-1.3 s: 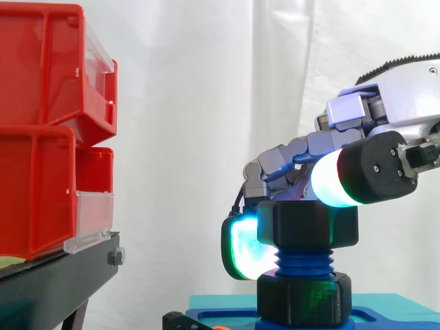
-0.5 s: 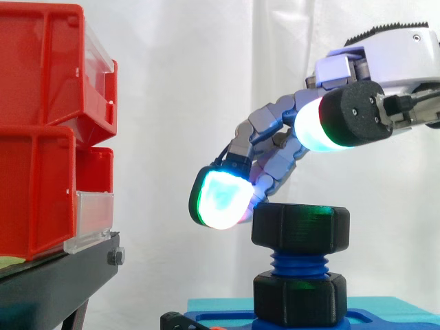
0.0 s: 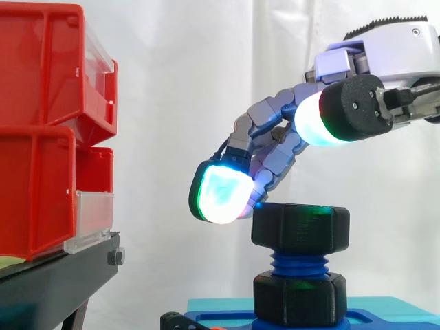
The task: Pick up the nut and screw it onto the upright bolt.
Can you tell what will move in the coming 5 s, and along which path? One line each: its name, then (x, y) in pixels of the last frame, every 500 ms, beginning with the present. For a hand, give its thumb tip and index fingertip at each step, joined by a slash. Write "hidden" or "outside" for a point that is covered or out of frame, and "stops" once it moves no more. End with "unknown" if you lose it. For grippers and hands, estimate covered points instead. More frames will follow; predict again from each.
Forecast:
black hex nut: (300, 228) (305, 227) (309, 226) (313, 225) (304, 229) (300, 231) (300, 231) (300, 231) (300, 231) (302, 231) (305, 230)
five-fingered robot hand: (298, 124)/(221, 219) (306, 132)/(227, 225) (313, 139)/(234, 231) (321, 146)/(240, 238) (324, 161)/(264, 251) (315, 116)/(258, 211) (314, 94)/(228, 201) (317, 96)/(215, 214) (321, 101)/(221, 222) (324, 118)/(235, 229) (327, 138)/(250, 238)

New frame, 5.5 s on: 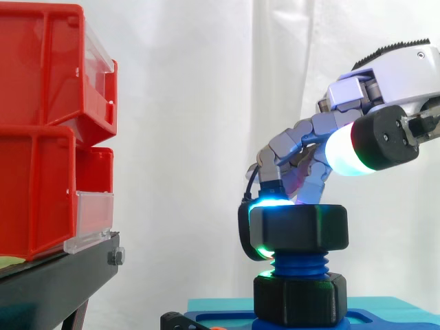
five-fingered robot hand: (329, 155)/(274, 255) (324, 120)/(303, 209) (309, 65)/(256, 168) (311, 98)/(236, 205) (318, 101)/(242, 212) (315, 102)/(251, 207) (312, 104)/(261, 202) (308, 94)/(259, 190) (307, 69)/(228, 181) (314, 74)/(227, 201) (315, 89)/(231, 216)

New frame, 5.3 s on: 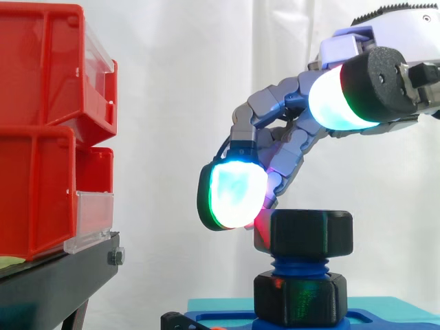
five-fingered robot hand: (313, 102)/(236, 223) (309, 129)/(256, 230) (311, 133)/(279, 228) (300, 109)/(243, 209) (306, 96)/(234, 213) (312, 84)/(225, 217) (318, 72)/(217, 221) (315, 91)/(227, 228) (311, 111)/(238, 235) (309, 130)/(251, 242) (314, 142)/(266, 249)

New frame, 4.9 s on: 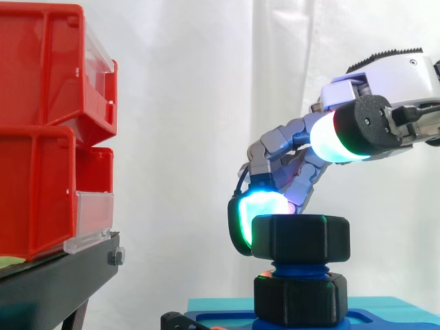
five-fingered robot hand: (314, 142)/(266, 250) (310, 126)/(257, 234) (303, 88)/(233, 204) (309, 59)/(223, 198) (316, 70)/(224, 217) (315, 87)/(231, 224) (311, 106)/(244, 229) (307, 125)/(261, 231) (308, 104)/(249, 224) (310, 83)/(236, 217) (311, 73)/(227, 215)

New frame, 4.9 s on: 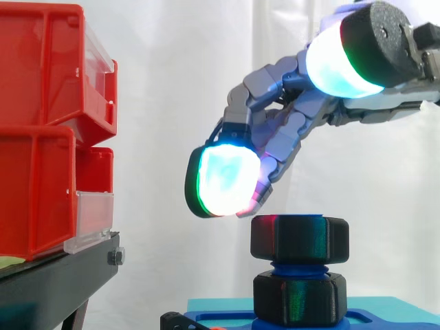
five-fingered robot hand: (311, 66)/(226, 211) (312, 97)/(231, 229) (311, 120)/(240, 236) (311, 139)/(252, 239) (310, 119)/(241, 224) (312, 82)/(224, 209) (316, 73)/(218, 215) (317, 89)/(220, 226) (315, 105)/(223, 234) (316, 141)/(228, 250) (316, 161)/(237, 256)

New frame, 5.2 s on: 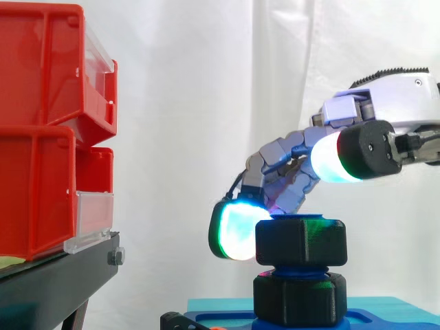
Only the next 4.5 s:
five-fingered robot hand: (314, 162)/(242, 255) (299, 89)/(222, 195) (311, 76)/(221, 202) (322, 114)/(233, 234) (318, 125)/(244, 238) (311, 138)/(263, 241) (309, 129)/(263, 230) (303, 44)/(232, 166) (314, 45)/(224, 197) (316, 60)/(223, 210)

